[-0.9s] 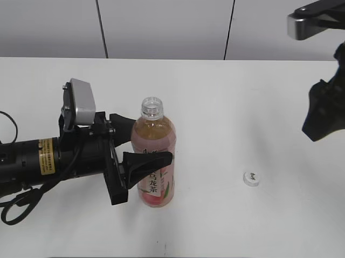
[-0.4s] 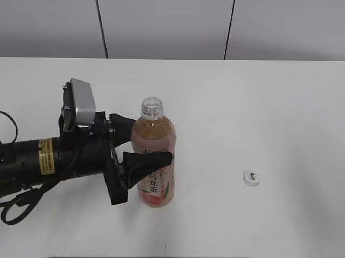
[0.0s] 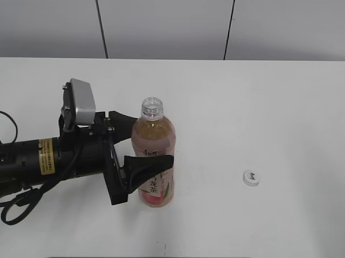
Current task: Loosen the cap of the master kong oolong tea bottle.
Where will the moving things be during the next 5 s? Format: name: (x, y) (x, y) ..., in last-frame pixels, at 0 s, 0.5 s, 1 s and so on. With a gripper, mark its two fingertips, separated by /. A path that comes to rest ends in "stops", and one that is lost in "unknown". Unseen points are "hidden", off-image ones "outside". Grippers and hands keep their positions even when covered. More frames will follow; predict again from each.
robot's left gripper: (158, 130)/(169, 155) (158, 130)/(170, 157) (156, 114)/(170, 141) (154, 97)/(168, 125) (146, 67)/(163, 96) (130, 38)/(148, 69) (114, 40)/(129, 76) (108, 32)/(124, 63) outside/(80, 3) outside outside

